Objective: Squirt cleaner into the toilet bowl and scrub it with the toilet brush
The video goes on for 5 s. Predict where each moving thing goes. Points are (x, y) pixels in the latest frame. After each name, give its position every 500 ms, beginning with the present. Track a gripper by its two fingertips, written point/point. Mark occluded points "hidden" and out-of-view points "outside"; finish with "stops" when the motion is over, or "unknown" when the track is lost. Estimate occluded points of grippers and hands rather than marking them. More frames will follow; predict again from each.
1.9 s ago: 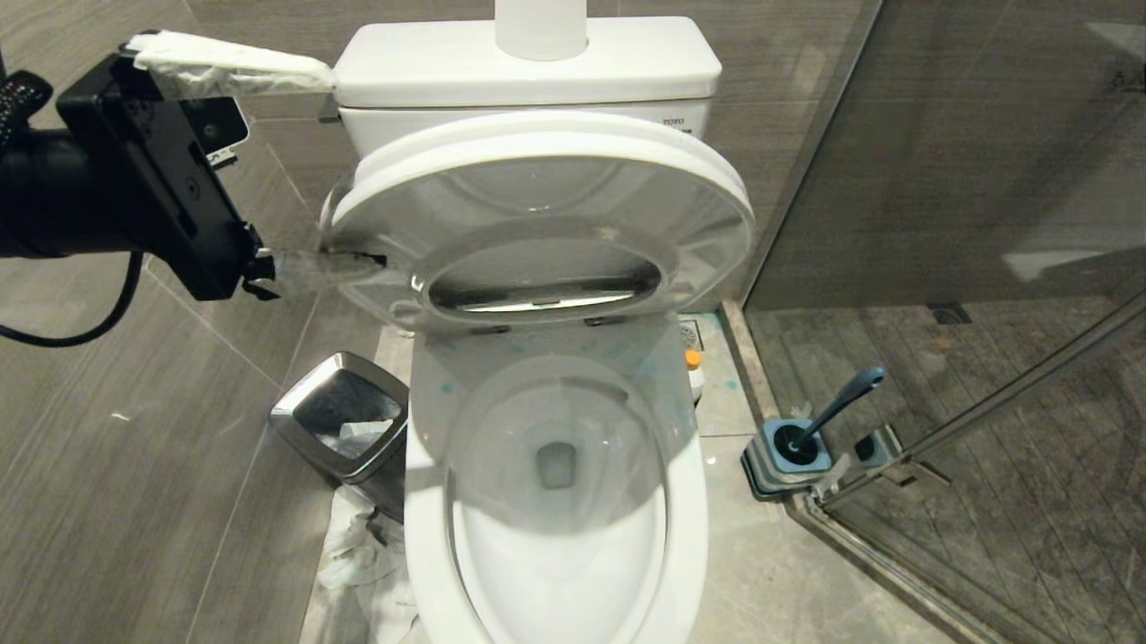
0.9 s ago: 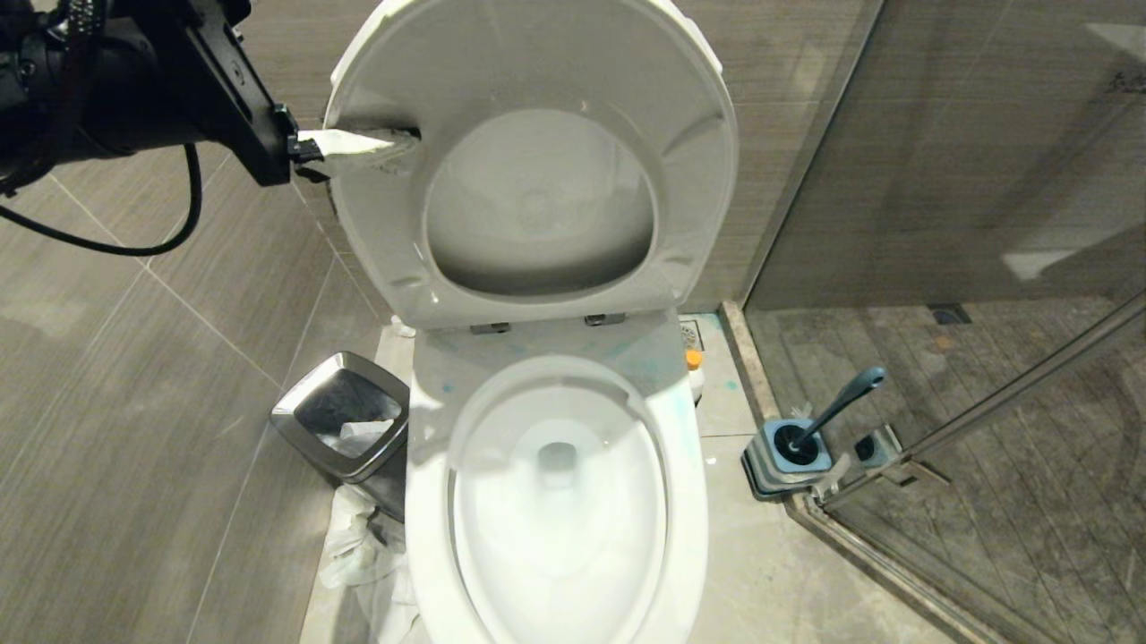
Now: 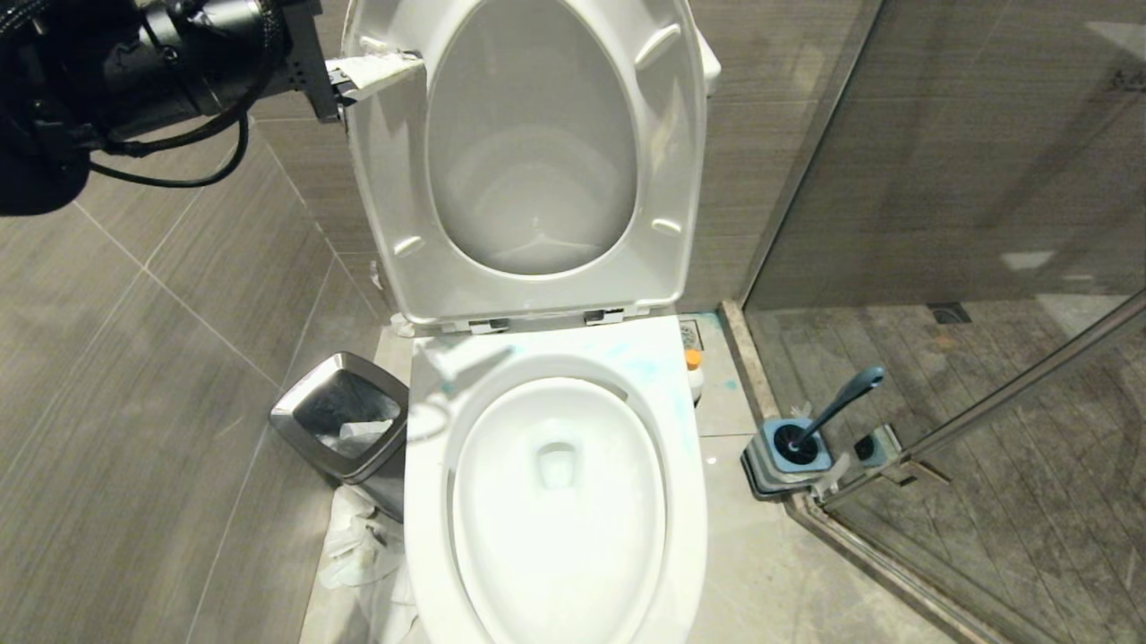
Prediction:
robot's left gripper: (413, 49)/outside (403, 49)/outside (408, 41)/outside (409, 77)/outside (373, 199)/(419, 85) (181, 91)/(271, 7) outside outside stops

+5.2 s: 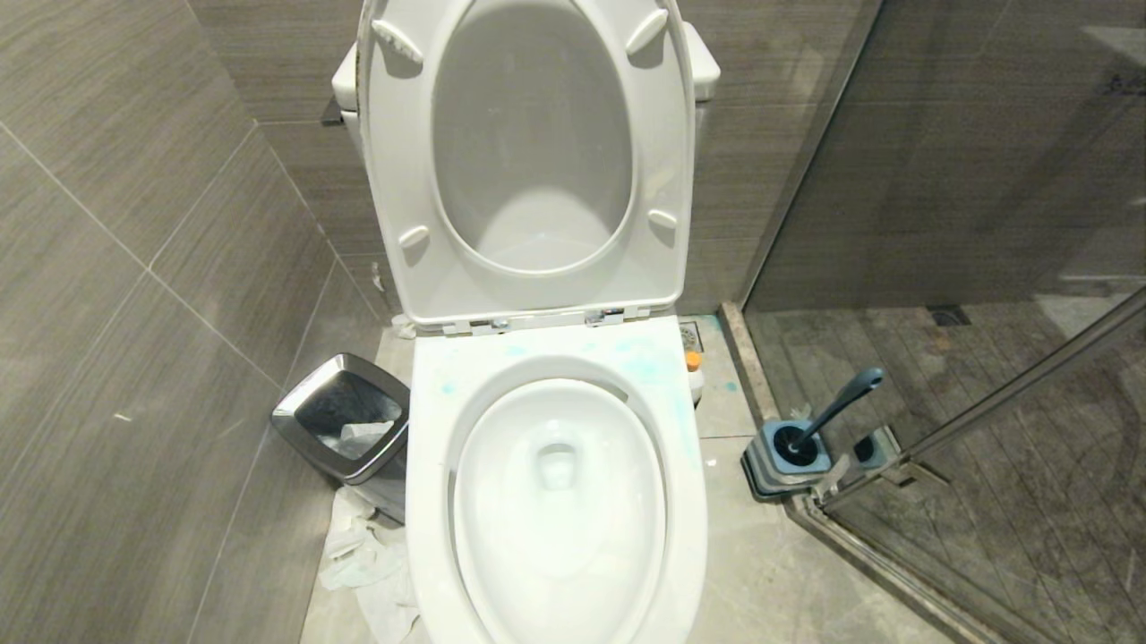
white toilet seat: (532, 132) (532, 132) (532, 132) (532, 132) (532, 132) (532, 131) (526, 111) (515, 80) (503, 50) (487, 30) (469, 18)
white toilet lid: (530, 131) (530, 131) (530, 131) (530, 131) (530, 131) (530, 129) (525, 107) (513, 75) (501, 45) (486, 24) (467, 11)
white cleaner bottle with orange cap: (691, 379) (691, 379) (691, 379) (691, 379) (691, 379) (691, 378) (695, 363) (706, 335) (717, 307) (723, 292) hidden

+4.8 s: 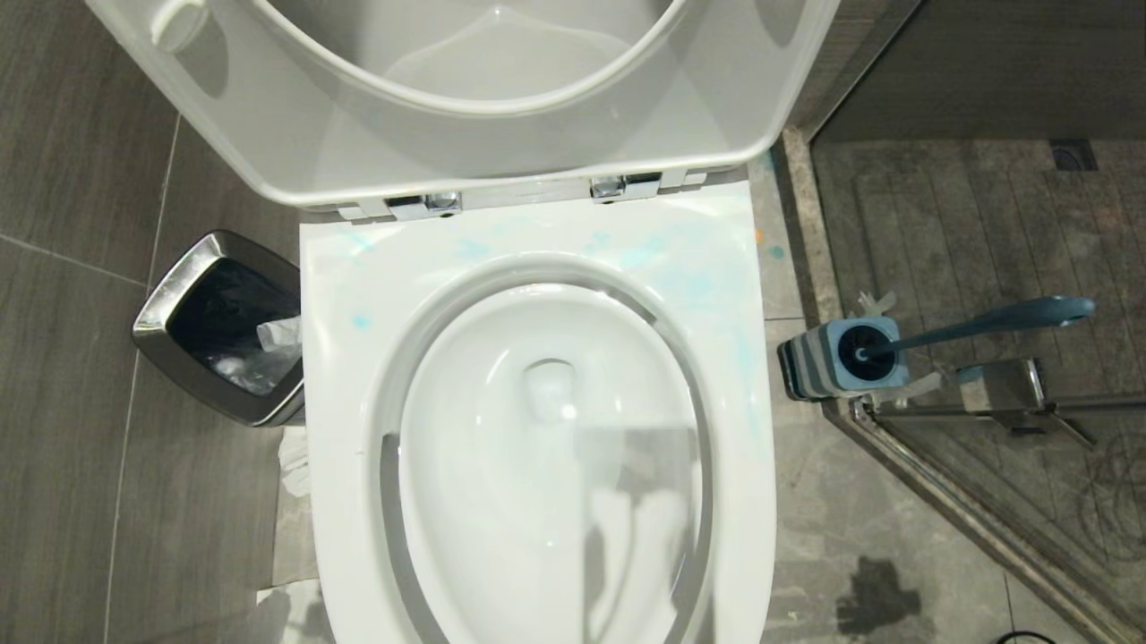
white toilet seat: (476, 21) (457, 14) (441, 9) stops
robot's right gripper: outside outside outside outside (1034, 414)/(1036, 414) (884, 425)/(886, 424) (853, 401)/(854, 401) (821, 387)/(858, 381) (778, 359)/(846, 347) (728, 314)/(797, 300) (716, 266)/(787, 248)

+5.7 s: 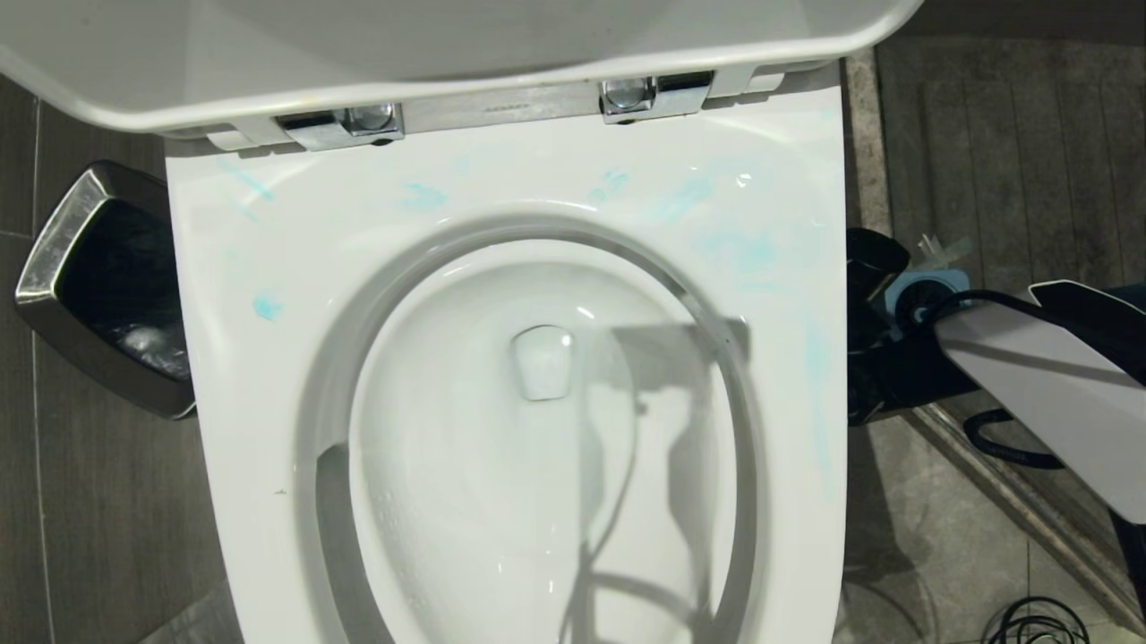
white cleaner bottle with orange cap: hidden hidden hidden hidden hidden hidden hidden hidden (929, 97) (1005, 80) (1068, 64)
robot's right gripper: (705, 227)/(781, 206) (698, 222)/(775, 199) (697, 213)/(775, 188) (698, 202)/(777, 176) (695, 194)/(772, 166) (714, 186)/(754, 171) (719, 191)/(758, 176) (783, 163)/(831, 149) (884, 94)/(950, 76) outside outside

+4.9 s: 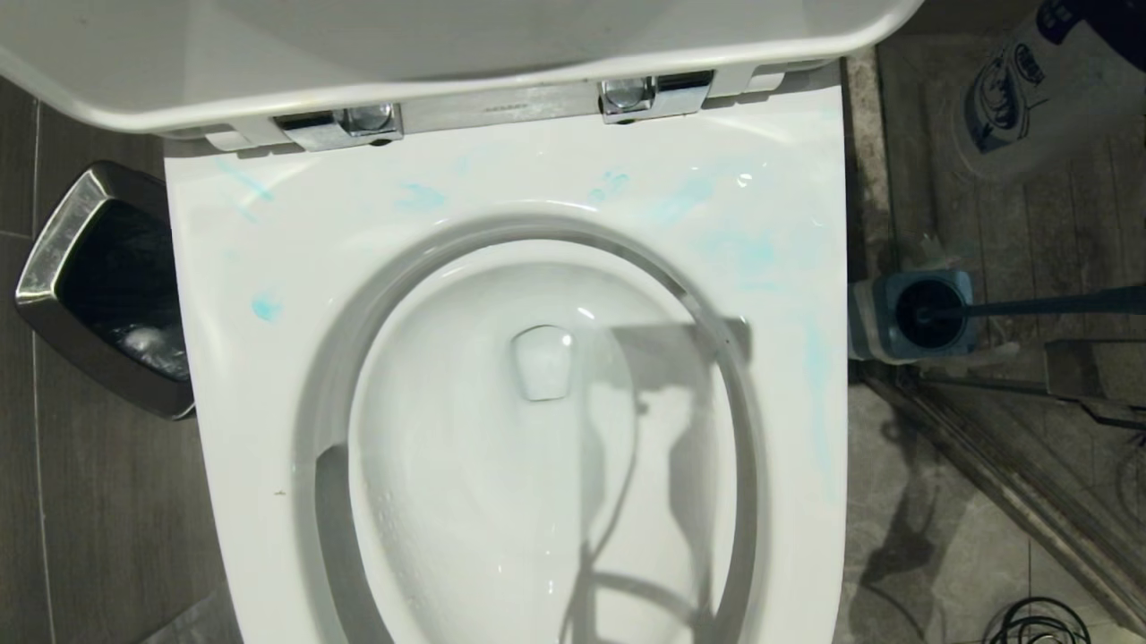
white toilet seat: (441, 9) (443, 10) (457, 14) (474, 23) (488, 37) (502, 51) stops
white toilet lid: hidden hidden hidden (472, 17) (486, 31) (500, 45) stops
white cleaner bottle with orange cap: (1060, 68) (1083, 58) (1076, 68) (1054, 84) (1006, 95) (959, 105) (854, 120) (742, 93) (724, 143) (729, 214) (733, 286)
robot's right gripper: outside outside outside outside (1056, 38)/(1140, 16) (967, 59)/(1048, 28) (811, 108)/(880, 54) (703, 132)/(744, 57) (659, 216)/(674, 134) (754, 259)/(746, 177) (774, 301)/(750, 227)

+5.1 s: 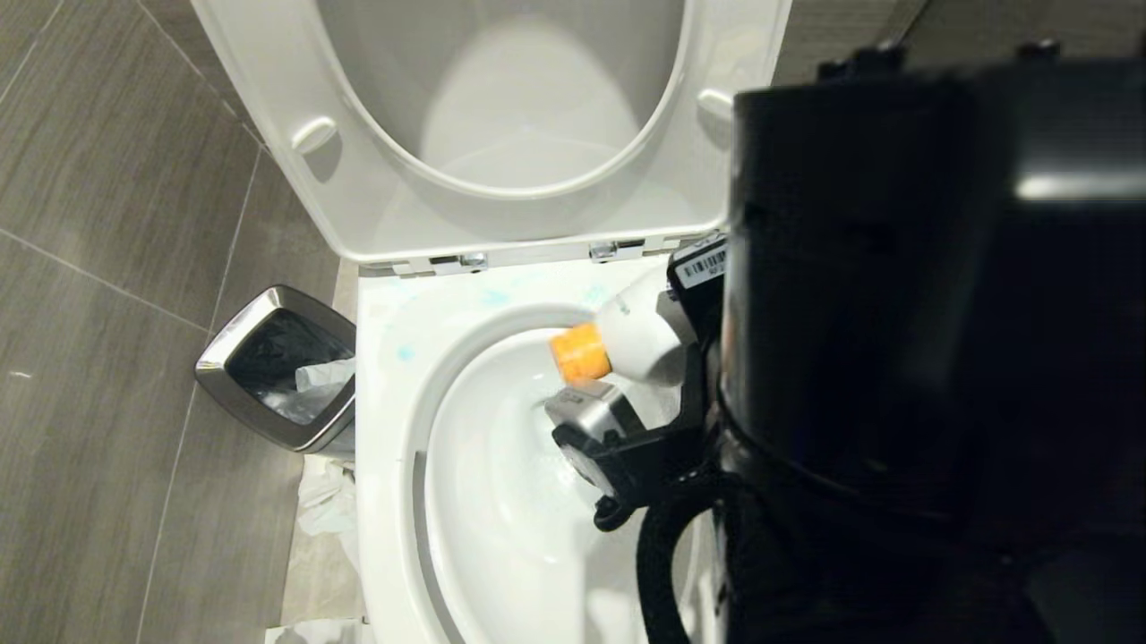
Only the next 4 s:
white cleaner bottle with orange cap: (734, 295) (763, 297) (793, 299) (819, 300) (804, 299) (789, 297) (768, 299) (769, 295) (784, 286)
robot's right gripper: (775, 307)/(748, 236) (753, 345)/(717, 284) (748, 369)/(706, 315) (750, 374)/(707, 322) (745, 372)/(704, 319) (729, 358)/(691, 306) (706, 352)/(670, 302) (702, 351)/(666, 302) (708, 331)/(684, 275)

